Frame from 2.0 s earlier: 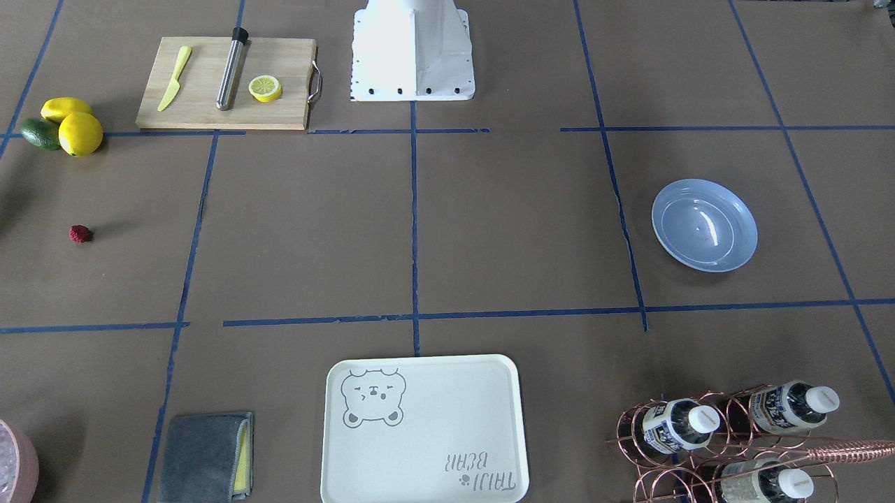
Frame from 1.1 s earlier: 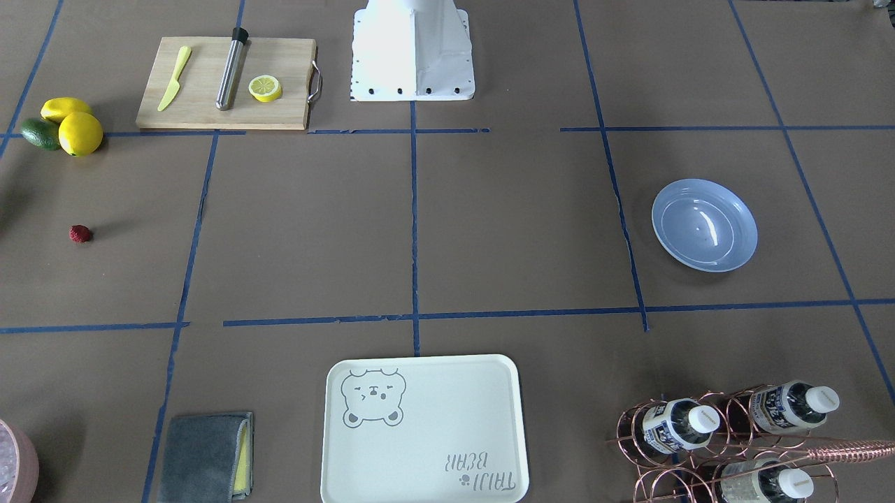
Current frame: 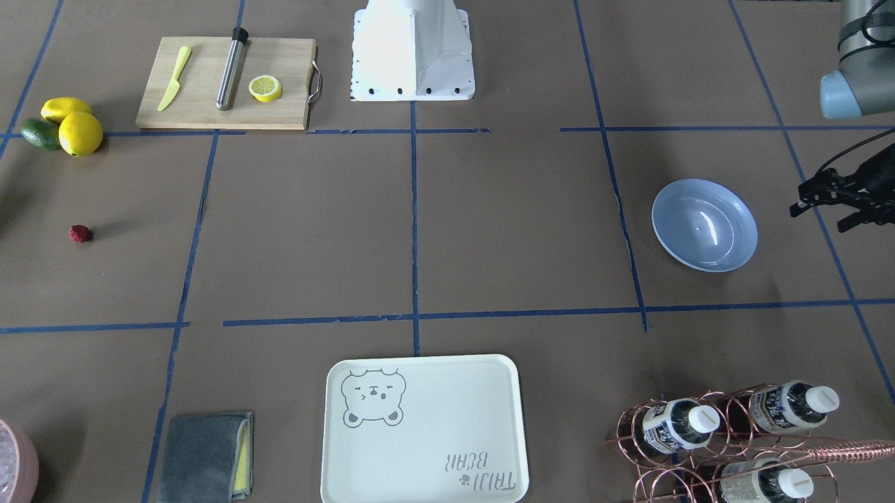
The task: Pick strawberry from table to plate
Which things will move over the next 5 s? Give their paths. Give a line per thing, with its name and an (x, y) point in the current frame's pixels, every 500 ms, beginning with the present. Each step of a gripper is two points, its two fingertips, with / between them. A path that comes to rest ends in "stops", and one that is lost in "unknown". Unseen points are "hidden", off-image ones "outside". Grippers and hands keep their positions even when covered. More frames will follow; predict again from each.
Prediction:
blue plate: (705, 225) (705, 225) (705, 225) (664, 224) (572, 222) (481, 221) (420, 219) (416, 216) stops
robot's left gripper: (837, 228)/(793, 213) (786, 225)/(746, 213) (768, 227)/(733, 216) (749, 225)/(740, 222) (702, 231)/(700, 231) (530, 216)/(528, 216) (462, 212)/(460, 212) (454, 207)/(451, 207) (464, 208)/(461, 208) (473, 204)/(446, 203) (470, 199)/(442, 198)
robot's right gripper: outside outside outside outside outside outside outside outside outside (56, 195)/(7, 210) (92, 210)/(42, 217)

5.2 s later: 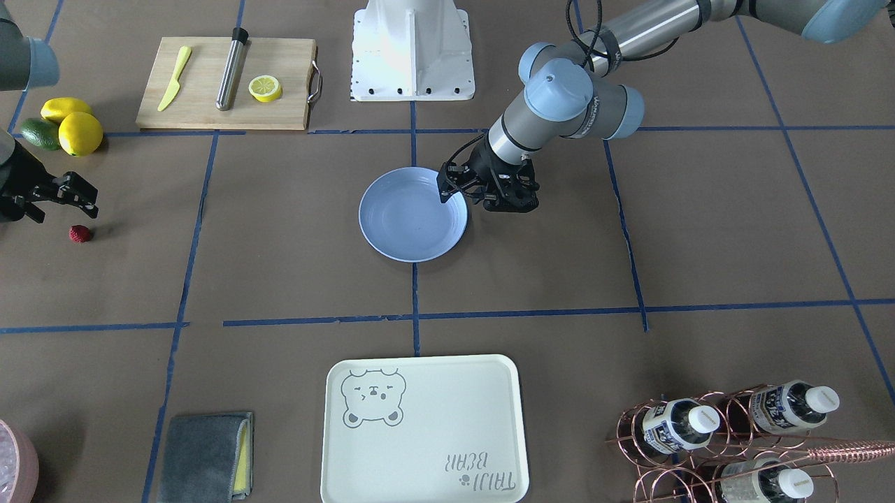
red strawberry: (81, 233) (81, 233) (81, 233) (81, 233) (162, 216) (253, 196) (344, 176) (382, 184) (404, 199) (407, 206) (406, 210)
robot's left gripper: (470, 199)/(442, 198) (472, 199)/(441, 197) (473, 200)/(442, 198) (474, 202)/(443, 200) (473, 201)/(442, 199) (488, 187)/(457, 182) (573, 187)/(541, 180) (620, 186)/(587, 177) stops
robot's right gripper: (95, 216)/(44, 221) (106, 224)/(61, 228) (106, 232)/(64, 235) (99, 236)/(70, 238) (98, 232)/(80, 234) (197, 206)/(181, 207) (355, 175)/(340, 176) (409, 192)/(394, 191) (418, 207)/(403, 205) (416, 214)/(401, 212) (422, 214)/(397, 210)

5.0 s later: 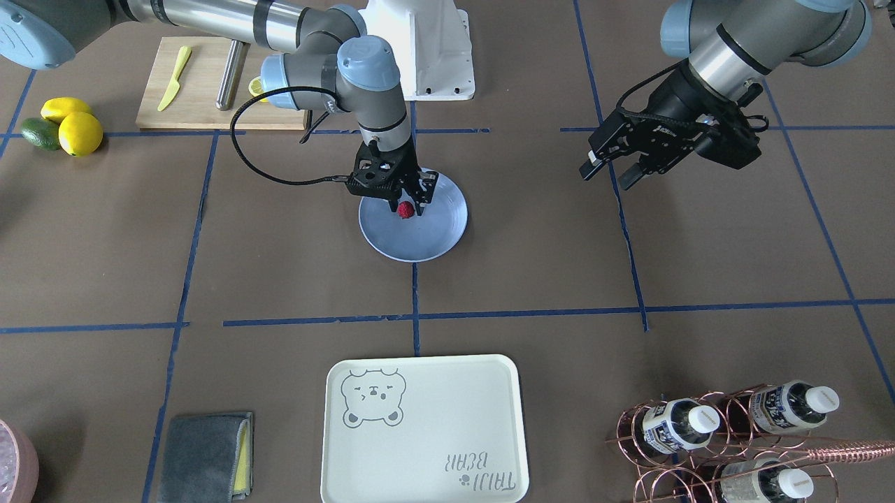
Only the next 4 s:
robot's left gripper: (619, 185)/(583, 175) (621, 187)/(585, 177) (667, 196)/(629, 185) (799, 194)/(752, 180) outside/(845, 160) outside/(875, 146) outside/(886, 145) outside/(891, 150) outside
robot's right gripper: (420, 214)/(397, 211) (431, 200)/(386, 197) (290, 181)/(244, 178) (64, 187)/(8, 192) outside outside outside stops

